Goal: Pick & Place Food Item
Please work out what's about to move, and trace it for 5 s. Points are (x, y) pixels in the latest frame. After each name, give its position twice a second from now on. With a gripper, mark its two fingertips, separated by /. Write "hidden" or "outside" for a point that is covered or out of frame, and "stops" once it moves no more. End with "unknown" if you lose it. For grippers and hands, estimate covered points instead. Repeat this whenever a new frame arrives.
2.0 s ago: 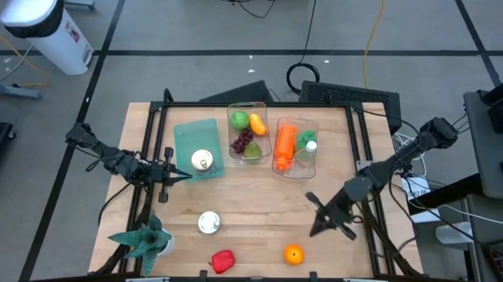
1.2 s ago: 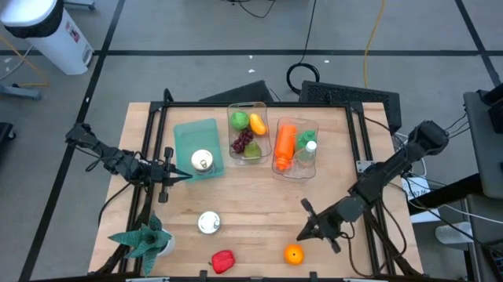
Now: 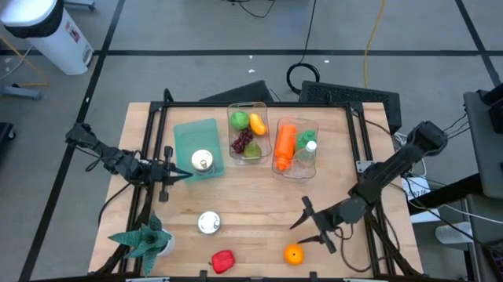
red bell pepper: (222, 261) (222, 261) (222, 261) (222, 261) (222, 261) (222, 261) hidden hidden hidden hidden (192, 172)
robot's left gripper: (193, 176)/(193, 177) (203, 178)/(203, 178) (219, 214)/(219, 217) (226, 249)/(225, 269) (224, 256)/(228, 279) (219, 254)/(226, 276) (220, 256)/(227, 278) (225, 259)/(229, 276) (243, 242)/(245, 262) (233, 188)/(231, 210) (201, 165)/(200, 184)
robot's right gripper: (297, 244)/(290, 231) (301, 220)/(300, 219) (295, 209)/(295, 208) (300, 212)/(300, 211) (303, 219)/(303, 218) stops

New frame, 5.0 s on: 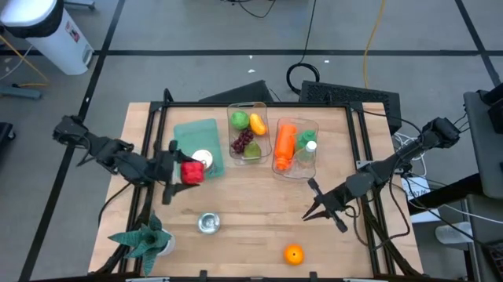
red bell pepper: (192, 172) (189, 146) (210, 128) (232, 128) (243, 128) (240, 128) stops
robot's left gripper: (201, 165)/(200, 184) (192, 143)/(195, 158) (221, 112)/(229, 125) (239, 119)/(246, 130) (243, 124)/(249, 141) (237, 114)/(242, 131) (198, 125)/(199, 132) (202, 142)/(202, 143) (205, 148)/(205, 148) (203, 141)/(203, 141) (203, 143)/(204, 144)
robot's right gripper: (303, 220)/(302, 219) (308, 219)/(307, 218) (307, 219)/(307, 218) (307, 219)/(306, 218) (307, 219)/(306, 218) (307, 219)/(307, 218) (307, 219)/(306, 218) (307, 219)/(307, 218) (316, 234)/(316, 234) (307, 249)/(304, 242) (314, 274)/(310, 268)

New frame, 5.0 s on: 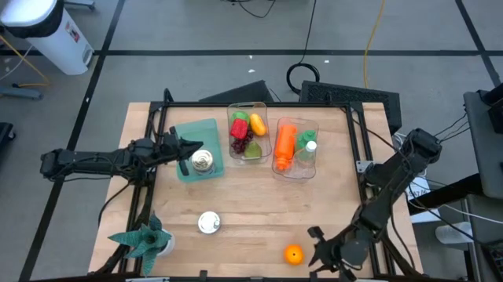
orange fruit: (293, 255) (293, 255) (286, 240) (280, 231) (276, 224) stops
robot's left gripper: (203, 143)/(204, 144) (202, 141)/(203, 142) (202, 142)/(203, 143) (208, 154)/(208, 154) (237, 172)/(237, 172) (274, 197)/(274, 202) (285, 215)/(276, 237) (282, 212)/(274, 233) (283, 217)/(275, 237) (285, 214)/(278, 234) (286, 218)/(281, 232)
robot's right gripper: (314, 274)/(310, 268) (304, 279)/(304, 278) (292, 256)/(292, 256) (283, 234)/(283, 234) (302, 220)/(302, 220) (321, 203)/(321, 203) (321, 204)/(321, 204) (318, 206)/(318, 206) stops

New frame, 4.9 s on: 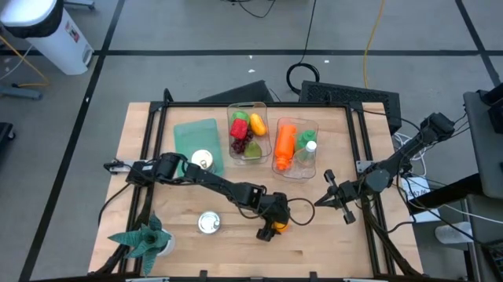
orange fruit: (278, 224) (274, 203) (266, 145) (261, 136) (258, 129) (259, 134) stops
short silver can: (209, 222) (209, 222) (209, 222) (209, 222) (209, 222) (209, 222) (209, 222) (209, 222) (215, 222) (240, 211) (253, 202)
robot's left gripper: (287, 217)/(280, 234) (284, 205)/(278, 221) (267, 122)/(269, 141) (265, 112)/(268, 126) (254, 115)/(259, 129) (252, 110)/(258, 126) (217, 158)/(217, 166) (209, 211)/(209, 212) (208, 225)/(208, 225) (240, 217)/(240, 217) (253, 201)/(252, 201)
robot's right gripper: (315, 205)/(315, 205) (314, 205)/(314, 205) (314, 205)/(314, 205) (314, 205)/(314, 205) (314, 205)/(314, 205) (314, 203)/(314, 203) (312, 198)/(312, 198) (311, 187)/(311, 187) stops

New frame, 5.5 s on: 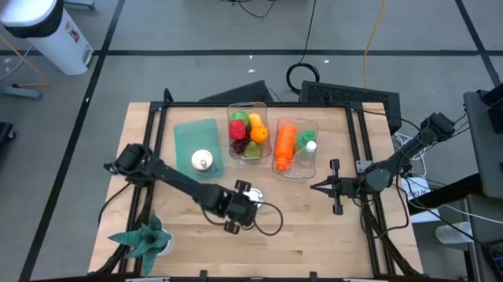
robot's left gripper: (250, 204)/(248, 209) (251, 206)/(248, 213) (250, 206)/(249, 209) (251, 208)/(251, 208) (251, 207)/(251, 207) (239, 205)/(239, 206) (237, 201)/(237, 201) (221, 199)/(221, 199) (232, 208)/(232, 208) (241, 199)/(241, 199) (247, 200)/(247, 200)
robot's right gripper: (310, 187)/(310, 187) (310, 187)/(310, 187) (310, 187)/(310, 187) (310, 188)/(310, 188) (307, 195)/(307, 192) (303, 206)/(302, 204) (285, 214)/(285, 214) (273, 214)/(272, 214) (261, 215)/(260, 213) (260, 217)/(257, 211) (265, 212)/(263, 207)

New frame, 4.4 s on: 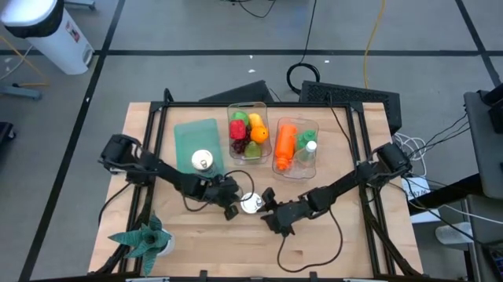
short silver can: (251, 203) (256, 204) (257, 203) (258, 203) (260, 205) (257, 199) (250, 190) stops
robot's left gripper: (238, 198)/(238, 199) (247, 200)/(247, 200) (249, 200)/(249, 200) (249, 199)/(249, 199) (253, 200)/(253, 200) (260, 205)/(260, 205) (259, 204)/(259, 204) (257, 207)/(257, 208) (243, 198)/(244, 204) (241, 184)/(249, 201) (247, 180)/(255, 194)
robot's right gripper: (259, 217)/(256, 211) (263, 212)/(261, 207) (266, 210)/(265, 207) (265, 208)/(265, 208) (264, 210)/(264, 210) (265, 208)/(265, 208) (265, 203)/(265, 203) (265, 203)/(265, 203) (263, 203)/(263, 203) (258, 194)/(258, 194) (257, 193)/(257, 193)

